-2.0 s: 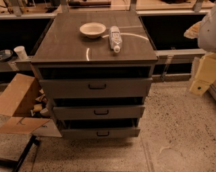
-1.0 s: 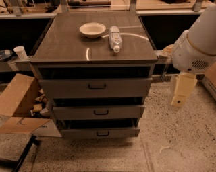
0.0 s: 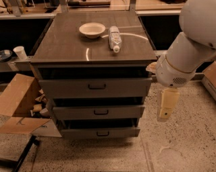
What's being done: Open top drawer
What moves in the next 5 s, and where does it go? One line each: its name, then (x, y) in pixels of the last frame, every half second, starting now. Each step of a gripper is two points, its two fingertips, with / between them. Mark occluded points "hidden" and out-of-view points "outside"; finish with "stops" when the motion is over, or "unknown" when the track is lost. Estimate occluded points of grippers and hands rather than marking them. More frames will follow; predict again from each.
robot gripper: (146, 69)/(162, 120) (134, 69)/(151, 117) (125, 70)/(142, 115) (128, 77)/(143, 116) (128, 79)/(143, 117) (125, 75)/(140, 113) (126, 74)/(140, 111) (126, 76)/(140, 110) (125, 77)/(137, 109) (126, 75)/(136, 107) (126, 74)/(134, 104)

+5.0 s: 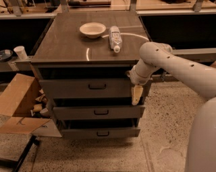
gray top drawer: (96, 68) (96, 69) (96, 73) (96, 76) (96, 79) (96, 80) (96, 79) (96, 79) (96, 80) (96, 84) (96, 92)
robot gripper: (126, 74)/(134, 104) (125, 79)/(131, 102) (125, 88)/(128, 97) (126, 90)/(129, 99) (126, 93)/(130, 101) (126, 91)/(130, 104) (124, 83)/(132, 107) (124, 83)/(135, 114) (124, 90)/(136, 122) (125, 97)/(133, 123) (126, 109)/(133, 126)

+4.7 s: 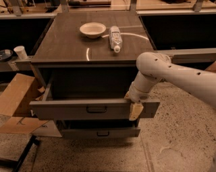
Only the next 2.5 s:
gray top drawer: (96, 85) (96, 96) (96, 101) stops
robot gripper: (125, 99)/(132, 120) (127, 114)/(133, 129) (128, 121)/(134, 134) (127, 116)/(135, 137) (129, 107)/(141, 140) (131, 99)/(147, 142)

